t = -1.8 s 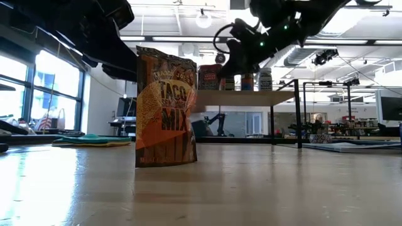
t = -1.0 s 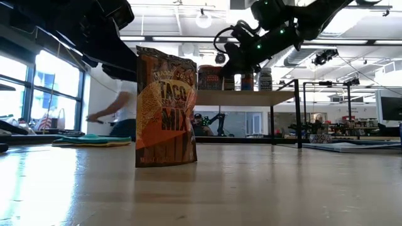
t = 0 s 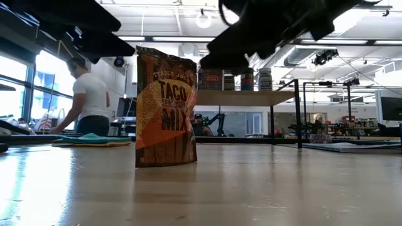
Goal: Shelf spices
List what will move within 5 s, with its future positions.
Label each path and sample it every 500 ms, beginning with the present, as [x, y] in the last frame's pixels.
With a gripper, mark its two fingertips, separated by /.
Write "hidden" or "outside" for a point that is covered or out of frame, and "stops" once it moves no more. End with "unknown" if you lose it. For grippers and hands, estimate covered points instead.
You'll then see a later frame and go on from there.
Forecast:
orange taco seasoning packet: [166, 107] [166, 103] [166, 99] [166, 95] [211, 63] [236, 56] [247, 67] [256, 75] [259, 75] stops
robot's left gripper: [133, 51]/[119, 28] [136, 56]/[123, 34] stops
robot's right gripper: [209, 49]/[201, 62] [176, 56]/[168, 69] [177, 60]/[173, 63] [180, 58]/[180, 58] [227, 12]/[227, 12] [241, 46]/[241, 46] [252, 58]/[252, 58] [259, 63]/[259, 63] [261, 63]/[261, 63] [266, 66]/[265, 65] [267, 58]/[267, 57]

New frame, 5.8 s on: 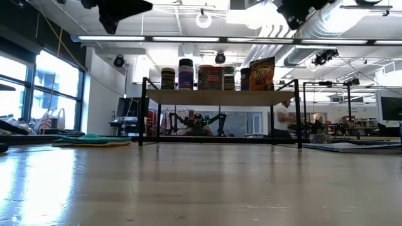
robot's left gripper: [153, 6]/outside [107, 12]/[104, 2] [84, 25]/[83, 16] [102, 27]/[98, 16] [109, 41]/[108, 38] [110, 52]/[110, 50] [110, 53]/[110, 51] [110, 62]/[109, 60] [109, 65]/[109, 64] [102, 55]/[101, 54] [97, 50]/[95, 48]
robot's right gripper: [281, 3]/[277, 10] [307, 4]/[300, 12] [320, 5]/[312, 14] [324, 21]/[315, 29] [327, 19]/[317, 26] [317, 25]/[311, 31] [324, 37]/[318, 43] [318, 55]/[314, 60] stops

